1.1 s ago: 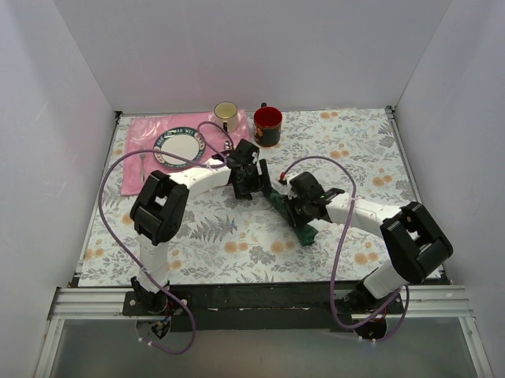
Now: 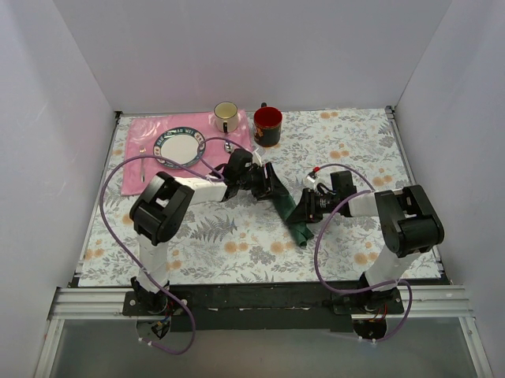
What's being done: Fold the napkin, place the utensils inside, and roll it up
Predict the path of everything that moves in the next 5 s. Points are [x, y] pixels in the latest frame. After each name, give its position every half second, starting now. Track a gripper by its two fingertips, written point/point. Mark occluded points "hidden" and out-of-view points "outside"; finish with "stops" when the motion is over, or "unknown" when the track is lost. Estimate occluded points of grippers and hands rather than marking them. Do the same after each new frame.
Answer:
dark green rolled napkin: [290, 215] [292, 214] [292, 214] [292, 214] [291, 213] [291, 213] [295, 219] [298, 222] stops
robot's left gripper: [280, 196]/[288, 192] [279, 200]/[287, 196] [262, 193]/[277, 181] [244, 184]/[259, 170] [244, 187]/[258, 174] [251, 186]/[264, 175] [281, 190]/[292, 179] [286, 198]/[297, 188] [285, 198]/[297, 189] [284, 196]/[297, 187] [285, 190]/[299, 181]
robot's right gripper: [287, 220]/[292, 221] [293, 214]/[310, 211] [279, 210]/[298, 198] [279, 217]/[296, 203] [284, 209]/[287, 207] [285, 208]/[286, 208] [288, 218]/[288, 218] [290, 219]/[291, 219] [294, 214]/[303, 214] [300, 226]/[311, 224] [304, 232]/[313, 231]

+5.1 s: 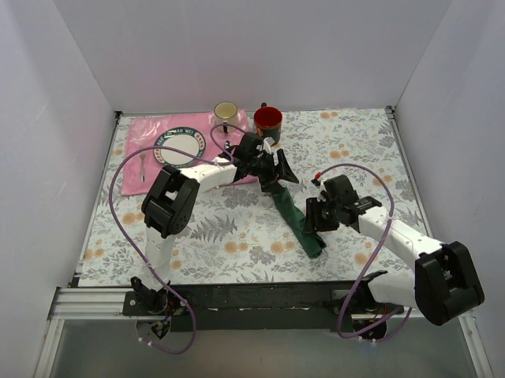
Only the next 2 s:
robot's left gripper: [285, 190]/[299, 182] [283, 192]/[297, 183] [283, 191]/[297, 183] [264, 169]/[281, 171] [240, 142]/[259, 145]
robot's right gripper: [303, 230]/[314, 229] [309, 237]/[315, 237] [310, 235]/[320, 234] [318, 189]/[343, 183] [348, 169]/[380, 163]

